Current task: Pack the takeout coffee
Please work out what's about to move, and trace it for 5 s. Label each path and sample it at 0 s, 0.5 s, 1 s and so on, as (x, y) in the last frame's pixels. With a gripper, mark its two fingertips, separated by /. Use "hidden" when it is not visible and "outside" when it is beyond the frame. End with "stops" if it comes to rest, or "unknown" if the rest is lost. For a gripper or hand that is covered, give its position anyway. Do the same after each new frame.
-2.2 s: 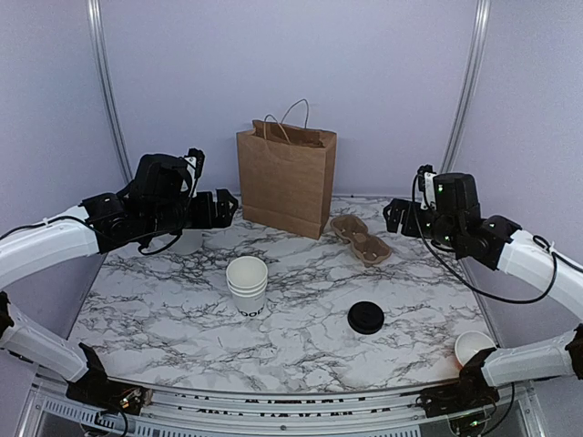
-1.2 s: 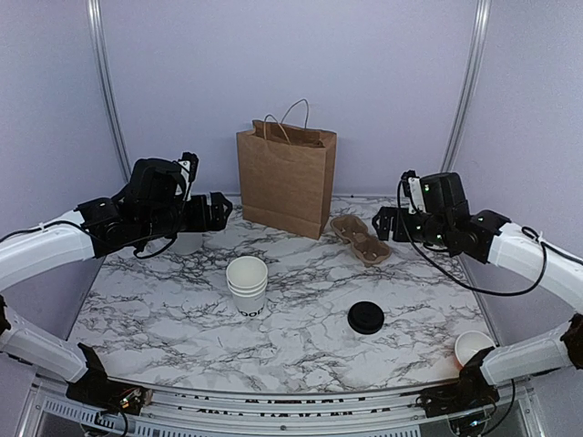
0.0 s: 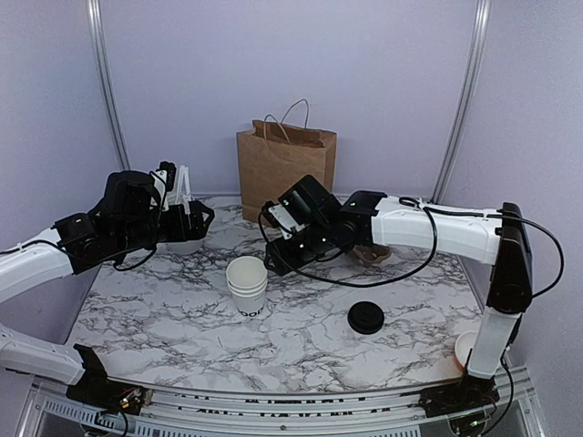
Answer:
white paper cup: (248, 281) (248, 281) (245, 282) (244, 282) (245, 281) (246, 273) (249, 250) (253, 223) (273, 244) (305, 304) (302, 310)
stack of white paper cups: (249, 291) (249, 291) (246, 291) (245, 291) (246, 290) (248, 284) (251, 272) (251, 266) stops
robot's left gripper: (177, 218)/(213, 214) (176, 221)/(211, 218) (176, 221)/(210, 217) (177, 223)/(211, 219) (177, 227)/(210, 224) (176, 235)/(210, 232) (174, 239)/(206, 235) (175, 240)/(207, 235) (175, 237)/(208, 232) (182, 227)/(214, 219) (182, 227)/(215, 219)
robot's right gripper: (266, 265)/(284, 258) (256, 268)/(267, 263) (253, 261)/(258, 259) (255, 264)/(262, 262) (257, 265)/(258, 265) (256, 258)/(256, 258) (267, 235)/(267, 235) (266, 212)/(266, 212) (300, 197)/(300, 197) (321, 285)/(321, 285) (312, 293)/(313, 292)

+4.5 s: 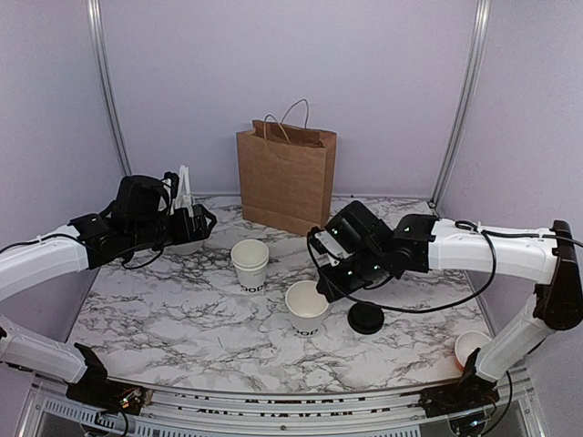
black cup lid: (366, 316) (366, 316) (366, 316) (366, 316) (366, 316) (366, 316) (366, 316) (366, 316) (366, 314) (365, 305) (349, 294)
robot's left gripper: (182, 227)/(215, 219) (182, 227)/(214, 219) (180, 226)/(213, 217) (182, 221)/(214, 211) (183, 220)/(215, 208) (187, 216)/(218, 205) (187, 216)/(219, 206) (185, 217)/(217, 207) (185, 217)/(217, 207) (185, 217)/(217, 207) (186, 223)/(218, 214)
robot's right gripper: (320, 288)/(320, 288) (311, 293)/(314, 292) (313, 292)/(327, 288) (346, 257)/(364, 255) (371, 281)/(390, 278) (368, 296)/(393, 294) (356, 314)/(385, 308) (353, 316)/(382, 310) (353, 317)/(380, 310) (352, 307)/(377, 301) (347, 286)/(373, 280)

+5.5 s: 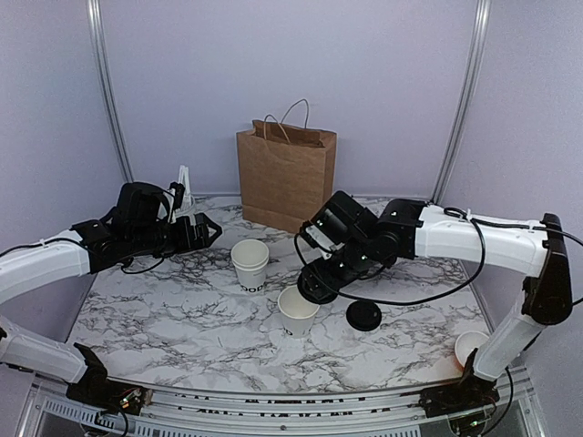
black cup lid: (318, 286) (310, 292) (301, 298) stops
robot's left gripper: (190, 239)/(220, 230) (190, 239)/(220, 230) (189, 239)/(219, 231) (189, 240)/(219, 232) (189, 241)/(219, 232) (191, 242)/(220, 234) (196, 247)/(224, 240) (211, 259)/(239, 255) (233, 279)/(263, 277) (257, 277)/(289, 278) (268, 283)/(301, 286)
robot's right gripper: (305, 289)/(331, 275) (290, 300)/(314, 282) (289, 307)/(312, 287) (286, 304)/(309, 284) (285, 308)/(309, 288) (285, 308)/(309, 288) (284, 309)/(311, 287) (286, 307)/(314, 285) (304, 291)/(333, 274) (324, 299)/(345, 295) (324, 287)/(341, 289)

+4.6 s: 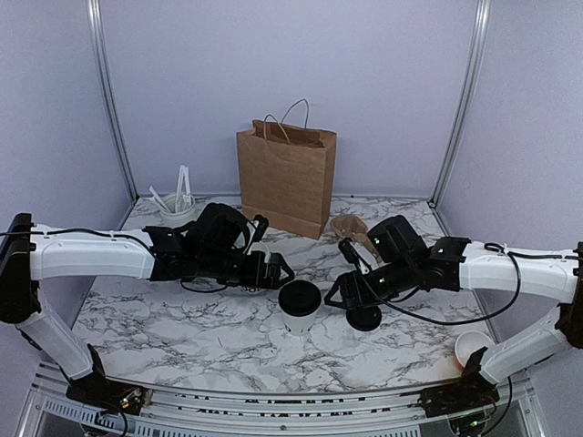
robot's left gripper: (261, 276)/(293, 277) (266, 284)/(300, 288) (265, 286)/(300, 292) (266, 290)/(301, 297) (267, 290)/(302, 298) (267, 290)/(302, 298) (265, 287)/(301, 294) (257, 280)/(292, 286) (251, 290)/(271, 291) (261, 297)/(274, 296) (267, 301)/(277, 300)
robot's right gripper: (326, 300)/(345, 298) (324, 287)/(340, 289) (322, 292)/(337, 294) (321, 296)/(335, 298) (319, 298)/(333, 300) (319, 299)/(333, 300) (318, 297)/(333, 298) (315, 295)/(331, 294) (303, 290)/(320, 287) (303, 292)/(317, 288) (301, 299)/(314, 295)

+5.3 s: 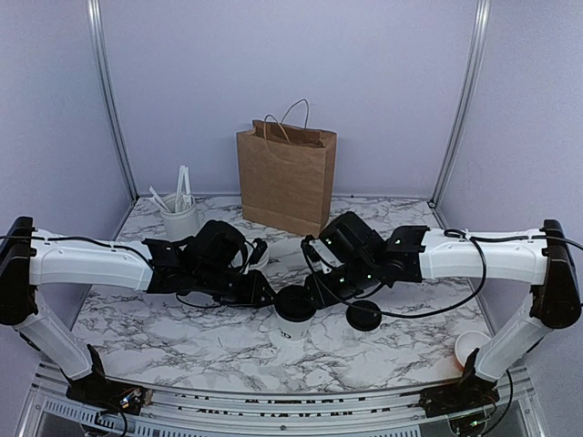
robot's right gripper: (301, 300)/(314, 296) (301, 301)/(314, 297) (299, 301)/(313, 296) (300, 296)/(316, 291) (301, 296)/(316, 291) (311, 298)/(324, 294) (319, 299)/(331, 297) (314, 298)/(325, 297) (313, 302)/(323, 301) stops

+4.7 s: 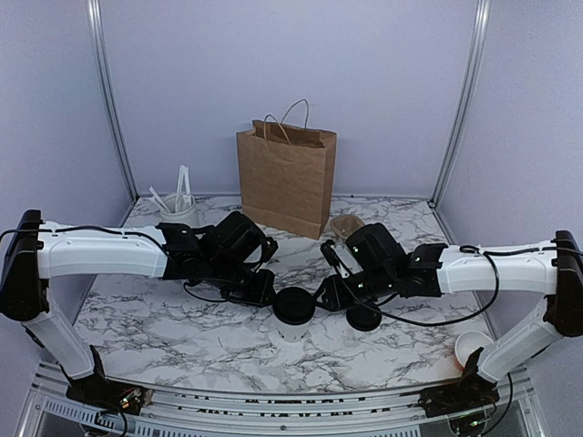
robot's left gripper: (273, 304)/(276, 304) (274, 304)/(276, 304) (274, 304)/(276, 304) (274, 304)/(276, 304) (275, 305)/(277, 305) (275, 299)/(279, 300) (275, 297)/(280, 298) (276, 293)/(282, 294) (271, 289)/(278, 290) (268, 310)/(276, 312) (278, 318)/(286, 322)
robot's right gripper: (312, 302)/(321, 301) (312, 303)/(321, 301) (312, 301)/(322, 300) (312, 301)/(322, 299) (312, 301)/(322, 299) (313, 300)/(324, 298) (314, 300)/(326, 298) (316, 296)/(328, 293) (315, 291)/(329, 288) (307, 275)/(319, 270) (301, 280)/(313, 275)

